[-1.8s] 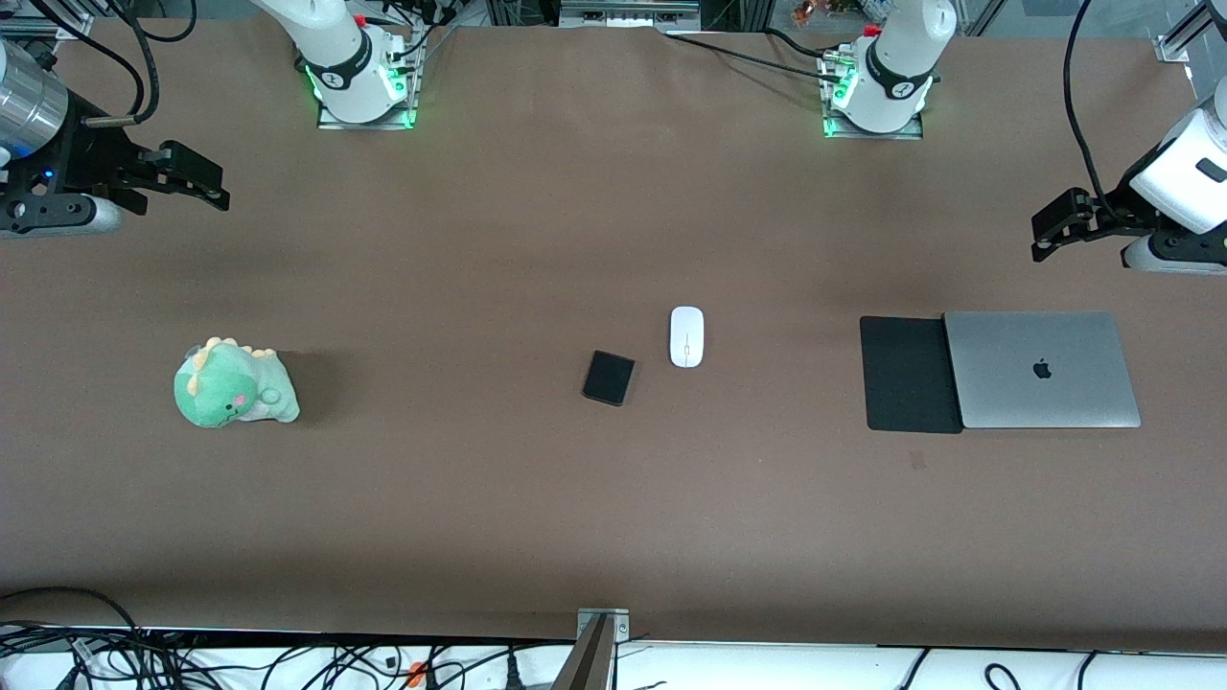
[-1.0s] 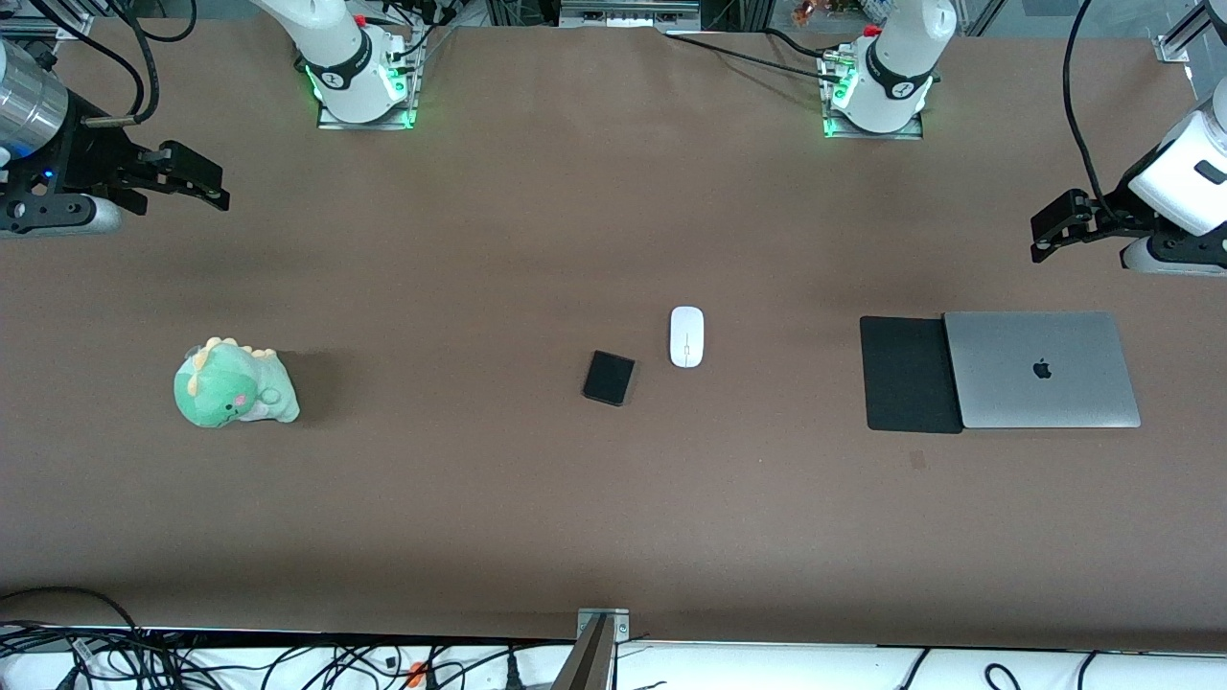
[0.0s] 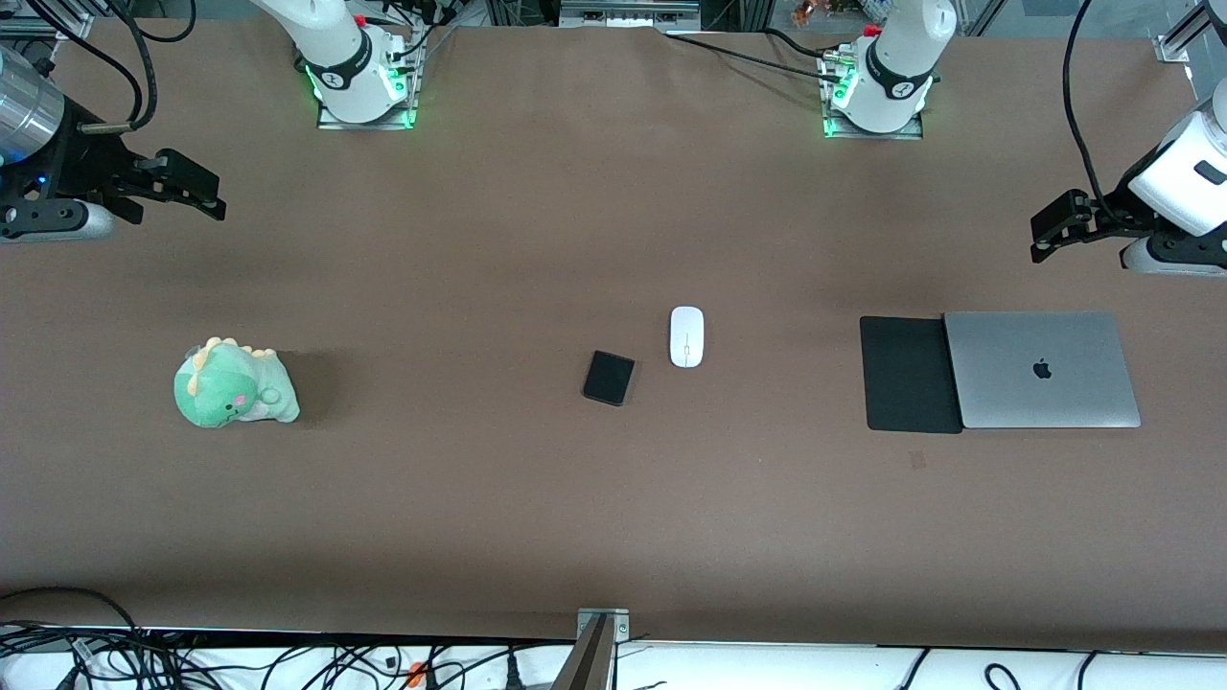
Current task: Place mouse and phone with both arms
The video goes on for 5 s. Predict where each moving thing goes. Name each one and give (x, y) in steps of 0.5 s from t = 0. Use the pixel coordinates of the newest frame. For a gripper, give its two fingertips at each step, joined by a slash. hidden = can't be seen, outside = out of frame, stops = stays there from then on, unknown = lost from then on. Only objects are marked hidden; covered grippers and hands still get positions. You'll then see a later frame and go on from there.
robot's left gripper: (1035, 255)/(1117, 260) (1035, 255)/(1117, 260) (1035, 256)/(1117, 260) (1035, 256)/(1117, 260) (1032, 254)/(1113, 259) (1004, 267)/(1078, 272) (903, 310)/(968, 322) (788, 337)/(848, 348) (692, 355)/(746, 360) (664, 348)/(714, 352) (663, 339)/(711, 344)
robot's right gripper: (144, 217)/(220, 214) (135, 227)/(211, 225) (132, 240)/(209, 240) (127, 258)/(204, 258) (131, 259)/(209, 259) (131, 261)/(209, 261) (132, 264)/(210, 263) (134, 265)/(212, 265) (152, 276)/(227, 275) (214, 309)/(283, 307) (214, 310)/(284, 307)

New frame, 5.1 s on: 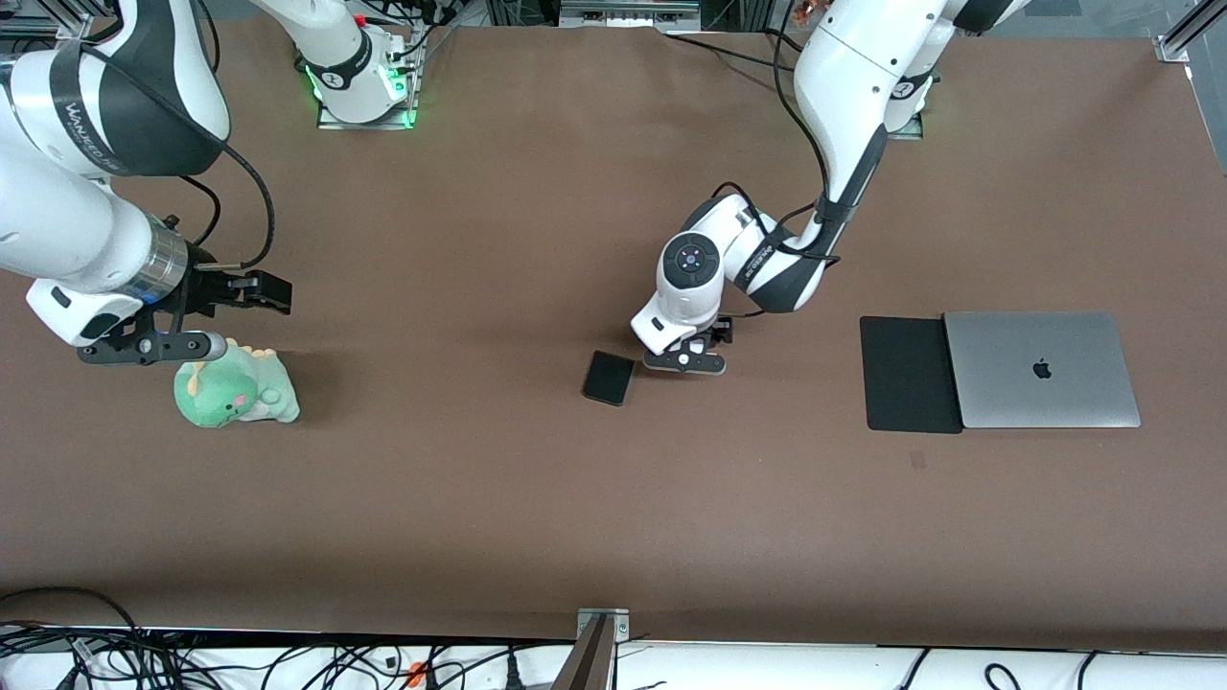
white computer mouse: hidden hidden hidden (903, 362) (921, 378) stops
robot's left gripper: (660, 336)/(709, 340) (666, 334)/(700, 336) (717, 351)/(751, 351) (858, 361)/(896, 363) (921, 383)/(957, 386) (899, 381)/(932, 385) (890, 380)/(933, 385) (903, 387)/(960, 396) (972, 373)/(1047, 382) (1021, 334)/(1103, 340) (1045, 294)/(1126, 301)
robot's right gripper: (215, 310)/(284, 307) (223, 309)/(292, 305) (224, 305)/(293, 302) (309, 301)/(373, 305) (455, 335)/(510, 347) (548, 345)/(598, 359) (576, 357)/(623, 372) (583, 360)/(629, 376) (587, 364)/(632, 380) (591, 368)/(629, 381) (574, 374)/(613, 385)

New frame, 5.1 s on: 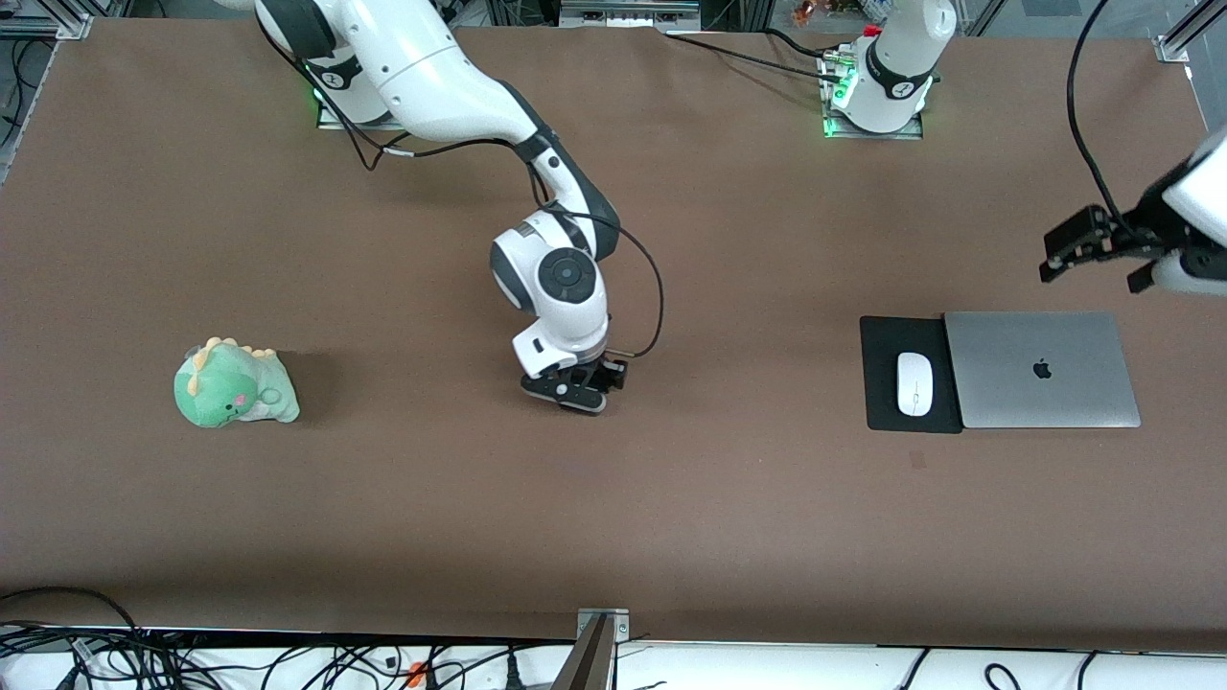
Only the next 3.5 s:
small black phone: (592, 380) (486, 397) (390, 396) (379, 394) (369, 392) stops
robot's left gripper: (1044, 276)/(1125, 285) (1031, 264)/(1110, 273) (1023, 259)/(1103, 270) stops
robot's right gripper: (563, 377)/(603, 388) (452, 397)/(498, 400) (361, 393)/(405, 391) (341, 387)/(381, 385) (335, 388)/(385, 386) (303, 360)/(359, 357) (215, 295)/(278, 292) (189, 252)/(256, 247)

